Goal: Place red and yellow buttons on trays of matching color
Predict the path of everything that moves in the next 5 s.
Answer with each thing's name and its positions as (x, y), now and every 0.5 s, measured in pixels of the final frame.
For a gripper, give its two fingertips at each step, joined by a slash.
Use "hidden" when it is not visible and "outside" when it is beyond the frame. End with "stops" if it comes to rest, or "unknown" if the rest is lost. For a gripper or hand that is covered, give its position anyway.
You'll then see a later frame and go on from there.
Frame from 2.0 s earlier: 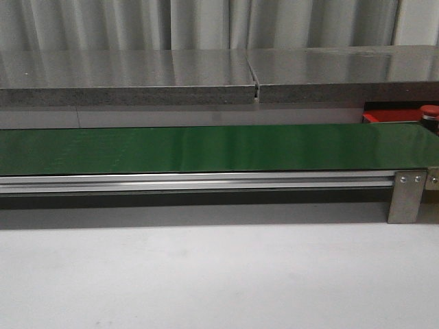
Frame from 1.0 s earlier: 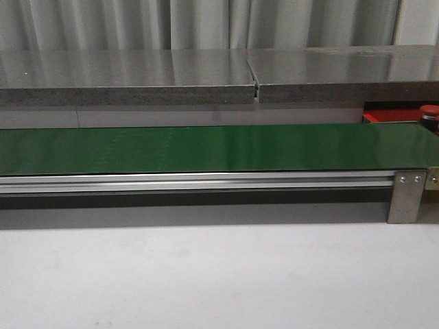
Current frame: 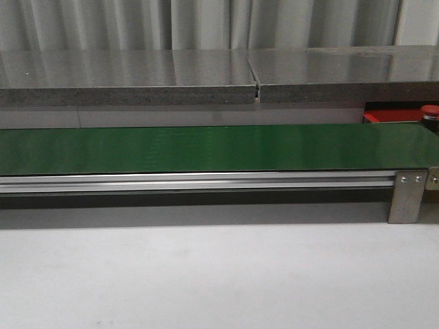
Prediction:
red push button: hidden hidden hidden hidden hidden hidden hidden (16, 125) (29, 124) (51, 124) (75, 124)

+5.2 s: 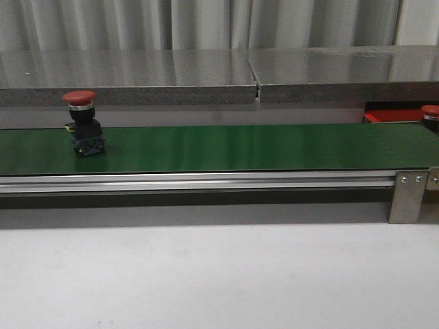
red push button: (84, 123) (108, 123) (129, 123) (151, 123) (174, 122) (198, 122) (221, 121) (244, 121) (263, 109) (308, 62) (418, 29)
yellow push button: hidden hidden hidden hidden hidden (1, 127) (23, 126) (44, 125) (66, 125) (88, 125) (112, 124)
robot's right gripper: outside outside outside outside outside (314, 14)/(358, 14) (243, 59)/(283, 58) (233, 101)/(268, 93) (247, 105)/(266, 100) (293, 38)/(315, 36) (438, 17)/outside

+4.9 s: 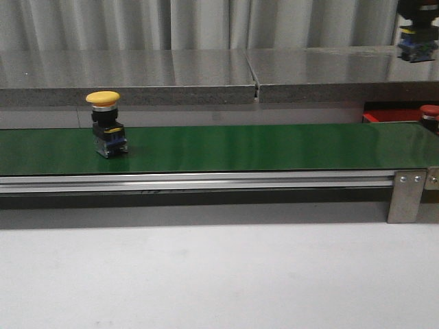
yellow push button: (107, 124) (130, 124) (154, 123) (176, 123) (199, 123) (222, 122) (246, 122) (270, 122) (293, 121) (312, 112) (324, 91)
robot's right gripper: (412, 10)/(437, 11) outside outside outside outside outside (379, 21)/(417, 22) (325, 62)/(362, 61) (302, 97)/(332, 95) (304, 98)/(322, 96) (315, 66)/(338, 68)

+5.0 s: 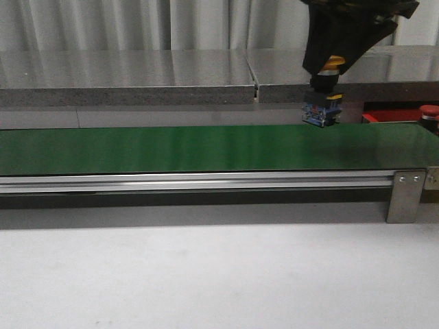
yellow push button: (324, 91) (417, 85) hidden hidden hidden hidden hidden hidden hidden hidden hidden
robot's right gripper: (315, 66)/(338, 68) (410, 55)/(438, 56) outside outside outside outside outside outside outside stops

